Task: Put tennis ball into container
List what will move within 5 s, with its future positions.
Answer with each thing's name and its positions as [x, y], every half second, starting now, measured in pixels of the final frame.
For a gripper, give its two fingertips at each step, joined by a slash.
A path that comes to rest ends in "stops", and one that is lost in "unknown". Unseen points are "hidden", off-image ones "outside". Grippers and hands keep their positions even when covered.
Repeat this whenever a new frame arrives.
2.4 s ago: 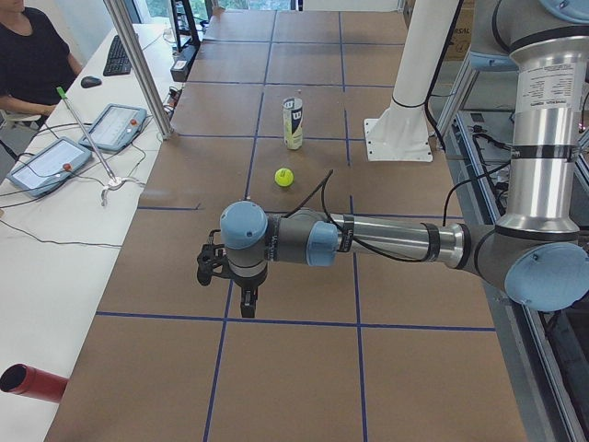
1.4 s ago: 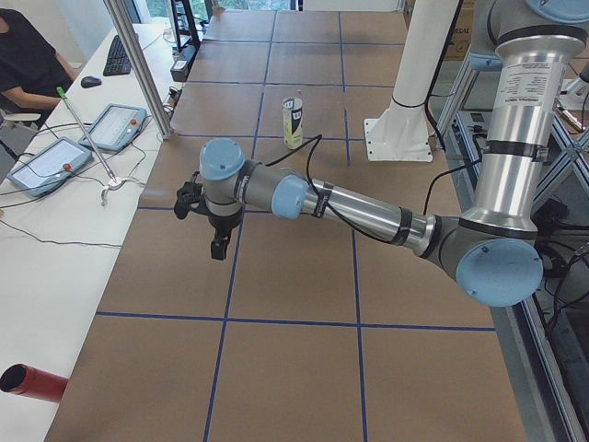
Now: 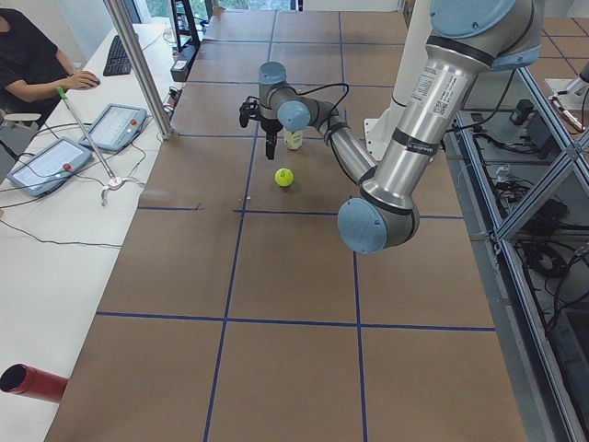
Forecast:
yellow tennis ball: [284, 177] [284, 177] [284, 177] [284, 177] [284, 177] [284, 177] [282, 167] [277, 135] [277, 110] [283, 98] [288, 92]
robot's left gripper: [271, 160]/[274, 141] [272, 173]/[275, 157] [278, 180]/[281, 164] [282, 182]/[285, 166] [282, 185]/[286, 169] [282, 186]/[286, 170] [280, 173]/[282, 162] [275, 145]/[276, 134] [278, 111]/[278, 101] [286, 97]/[285, 87] [288, 98]/[288, 88]

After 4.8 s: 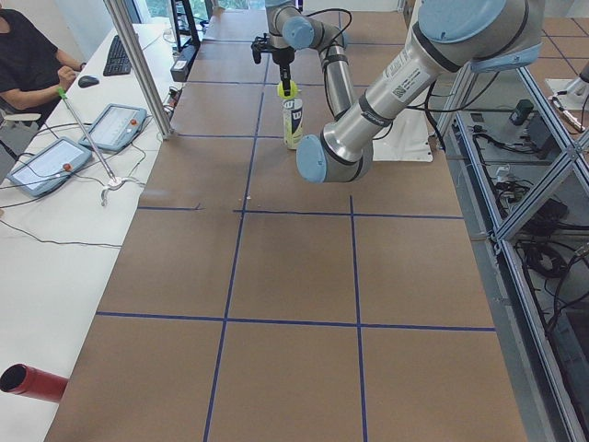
yellow tennis ball: [287, 90] [289, 94] [290, 97] [292, 105] stops
robot's left gripper: [287, 97]/[287, 87] [290, 100]/[289, 90] [290, 103]/[290, 93] [291, 102]/[290, 90] [291, 101]/[291, 85] [289, 101]/[290, 84] [248, 127]/[256, 111] [213, 197]/[228, 178] [227, 294]/[242, 266] [238, 331]/[251, 298] [238, 332]/[251, 299]

